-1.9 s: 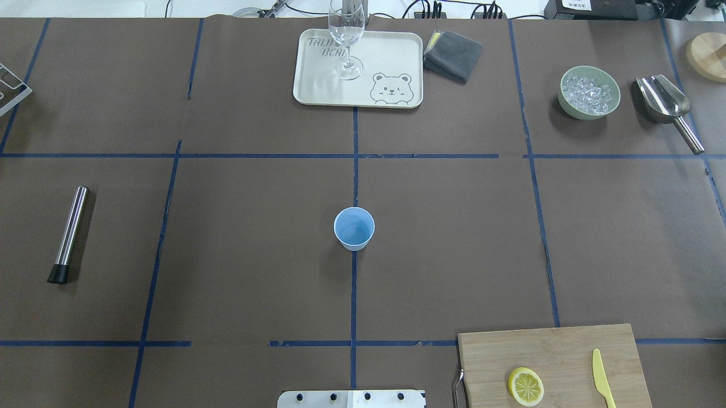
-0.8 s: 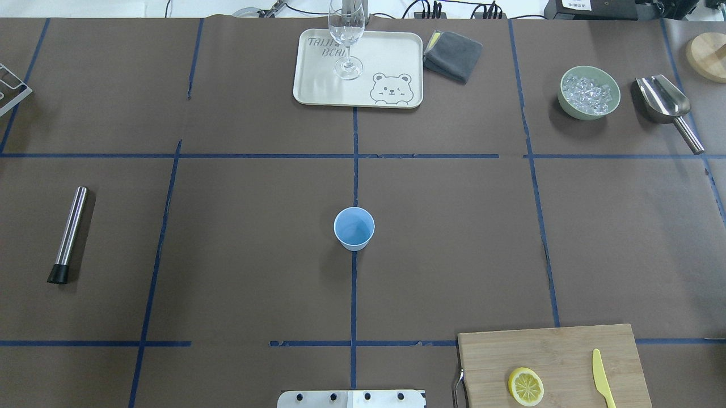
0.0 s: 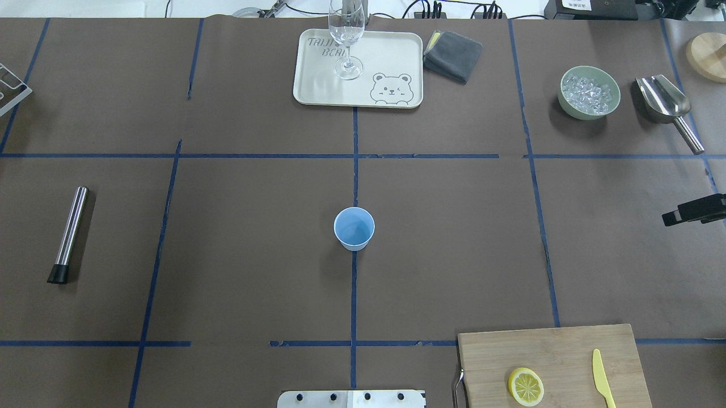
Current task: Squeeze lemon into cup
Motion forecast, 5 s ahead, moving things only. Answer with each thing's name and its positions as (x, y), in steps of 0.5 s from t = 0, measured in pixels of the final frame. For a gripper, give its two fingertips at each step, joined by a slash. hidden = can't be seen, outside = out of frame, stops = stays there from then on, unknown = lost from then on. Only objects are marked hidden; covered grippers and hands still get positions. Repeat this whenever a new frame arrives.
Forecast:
robot's right gripper: (665, 222)/(699, 219) (584, 265)/(622, 262) (520, 328)/(563, 323) (489, 364)/(537, 361) (503, 374)/(551, 375) (505, 385)/(553, 388) (505, 388)/(552, 391) (507, 387)/(549, 390) (510, 387)/(545, 389) (511, 385)/(543, 387) (513, 379)/(540, 381)

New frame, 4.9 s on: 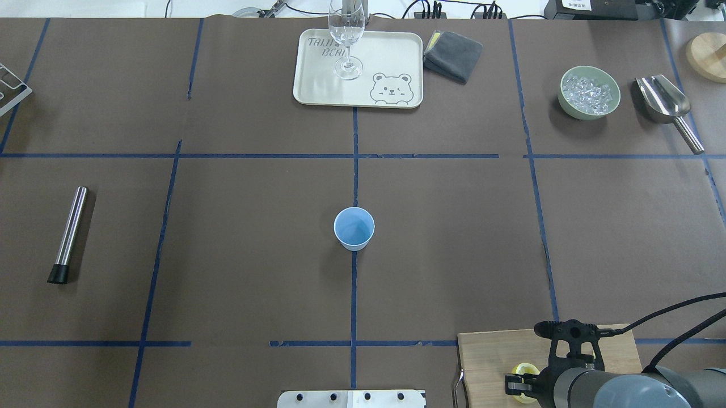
lemon slice: (525, 383) (525, 380) (490, 346) (451, 309) (411, 271) (363, 235) (353, 230) stops
robot's left gripper: outside outside outside outside outside outside outside outside outside outside outside/(6, 188)
robot's right gripper: (513, 380)/(540, 382) (512, 377)/(539, 379) (502, 359)/(530, 362) (459, 321)/(487, 327) (397, 264)/(424, 273) (351, 222)/(377, 234) (341, 216)/(366, 227) (338, 215)/(366, 227) (336, 211)/(373, 227) (404, 202)/(446, 218) (529, 203)/(577, 212)

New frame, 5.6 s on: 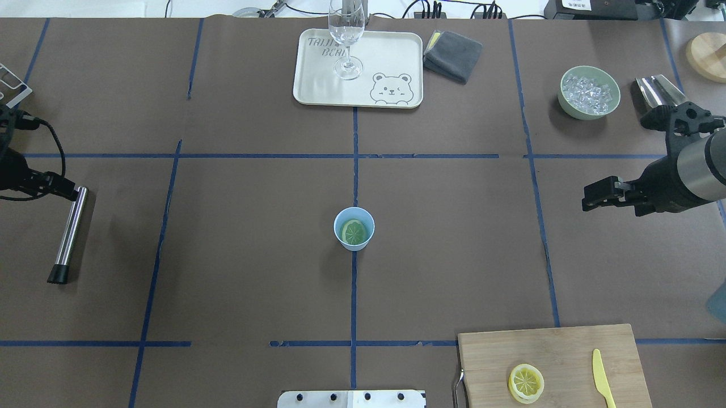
steel muddler with black tip: (69, 236) (69, 236) (69, 236) (69, 236) (69, 236) (78, 230) (118, 219) (248, 213) (337, 195) (351, 190) (356, 192)
robot's left gripper: (38, 192)/(75, 197) (57, 202)/(90, 205) (60, 204)/(89, 207) (64, 205)/(89, 208) (71, 210)/(92, 213) (84, 204)/(96, 206) (133, 189)/(144, 193) (260, 182)/(272, 189) (348, 166)/(361, 174) (345, 152)/(359, 159) (353, 166)/(368, 173)

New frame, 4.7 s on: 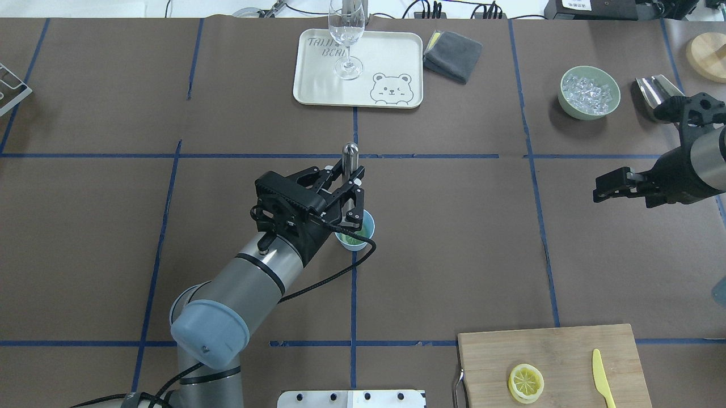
steel muddler with black tip: (352, 190) (357, 193) (359, 196) (356, 201) (357, 205) (362, 195) (354, 143) (304, 141) (224, 162) (169, 192) (132, 209)
robot's left gripper: (347, 161)/(361, 168) (357, 166)/(371, 173) (357, 170)/(371, 176) (351, 179)/(364, 185) (353, 185)/(366, 191) (362, 172)/(376, 180) (351, 116)/(368, 125) (310, 112)/(325, 121) (223, 133)/(236, 142) (164, 167)/(179, 170) (115, 193)/(129, 195)

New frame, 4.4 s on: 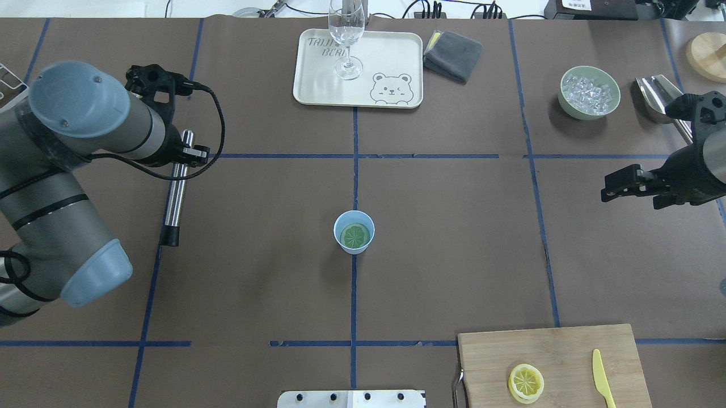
steel muddler with black tip: (178, 188) (141, 205) (103, 221) (84, 228) stops
robot's left gripper: (178, 161)/(192, 163) (122, 184)/(136, 187) (103, 200)/(117, 202) (85, 203)/(98, 204) (82, 203)/(95, 204) (83, 204)/(96, 204) (83, 204)/(96, 205) (66, 197)/(102, 200) (14, 145)/(62, 146) outside outside
robot's right gripper: (604, 197)/(653, 204) (605, 197)/(654, 204) (605, 197)/(654, 204) (605, 197)/(654, 204) (604, 197)/(653, 203) (604, 197)/(653, 203) (604, 196)/(653, 203) (606, 196)/(655, 202) (644, 180)/(692, 187) (723, 165)/outside outside

